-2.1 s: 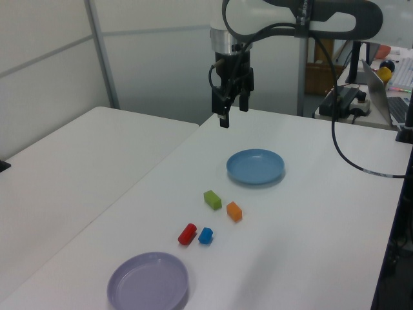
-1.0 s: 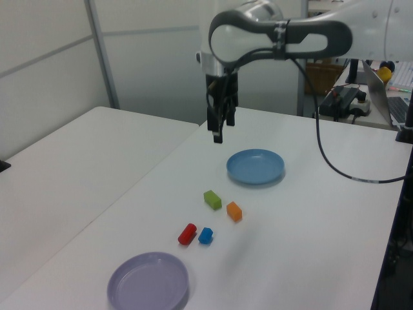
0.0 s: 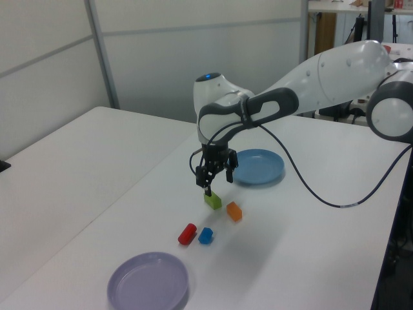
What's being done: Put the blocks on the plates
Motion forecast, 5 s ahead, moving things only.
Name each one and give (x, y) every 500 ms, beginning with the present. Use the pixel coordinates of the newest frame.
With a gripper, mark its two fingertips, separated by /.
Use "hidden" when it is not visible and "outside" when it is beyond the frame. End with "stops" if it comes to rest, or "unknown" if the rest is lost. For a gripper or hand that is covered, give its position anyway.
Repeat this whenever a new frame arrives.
green block: (212, 200) (212, 200) (214, 200) (221, 185) (237, 161) (255, 162) (258, 173) stops
orange block: (234, 211) (234, 211) (234, 211) (234, 211) (234, 211) (234, 211) (234, 211) (234, 211) (235, 211) (235, 211) (240, 176)
gripper: (230, 182)/(210, 195) (223, 193)/(211, 200) (221, 196)/(209, 204) (218, 188)/(211, 193) (243, 157)/(237, 162) (261, 159)/(256, 164) (264, 167)/(257, 173) (263, 160)/(247, 170) (245, 199)/(226, 212) (241, 210)/(232, 218) (240, 179)/(234, 183)

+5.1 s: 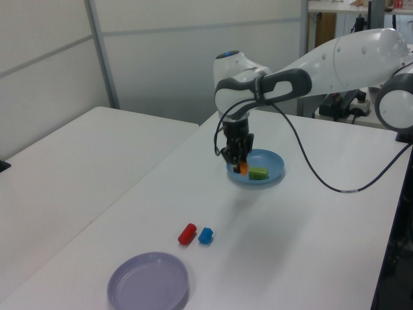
orange block: (241, 167) (249, 155) (252, 160) (252, 163) (251, 164) (251, 164) (251, 164) (251, 164) (251, 164) hidden hidden
red cylindrical block: (187, 234) (187, 234) (187, 234) (187, 234) (187, 234) (187, 234) (187, 234) (186, 231) (178, 222) (157, 257) (153, 268)
gripper: (243, 169)/(238, 174) (250, 152)/(245, 157) (256, 160)/(251, 165) (254, 150)/(243, 161) (211, 168)/(198, 183) (197, 208)/(186, 227) (198, 222)/(186, 242) (195, 227)/(185, 242) (187, 210)/(177, 224) (164, 250)/(155, 268) (159, 260)/(150, 279)

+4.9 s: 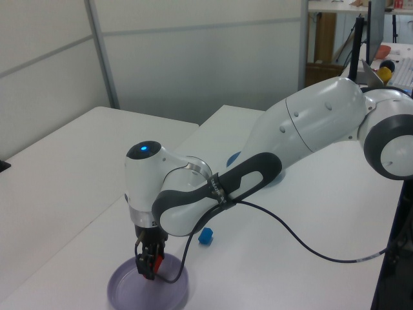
red cylindrical block: (153, 267) (152, 277) stops
blue block: (206, 236) (206, 236) (206, 236) (206, 236) (206, 235) (187, 227) (169, 272) (168, 277) (167, 272) stops
gripper: (160, 258)/(151, 277) (159, 251)/(144, 277) (199, 211)/(188, 233) (213, 221)/(204, 243) (212, 231)/(206, 243) (194, 221)/(190, 231) (174, 267)/(170, 280) (172, 274)/(168, 288) (172, 255)/(162, 283) (190, 195)/(175, 218) (245, 127)/(227, 147)

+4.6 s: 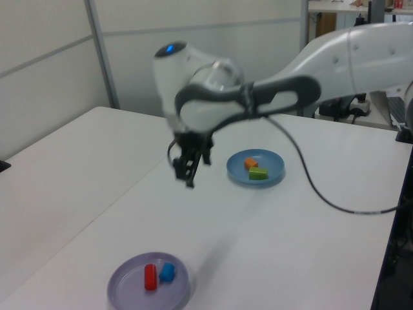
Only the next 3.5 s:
gripper: (203, 171)/(187, 193) (248, 123)/(230, 142) (247, 119)/(228, 136) (244, 113)/(224, 128) stops

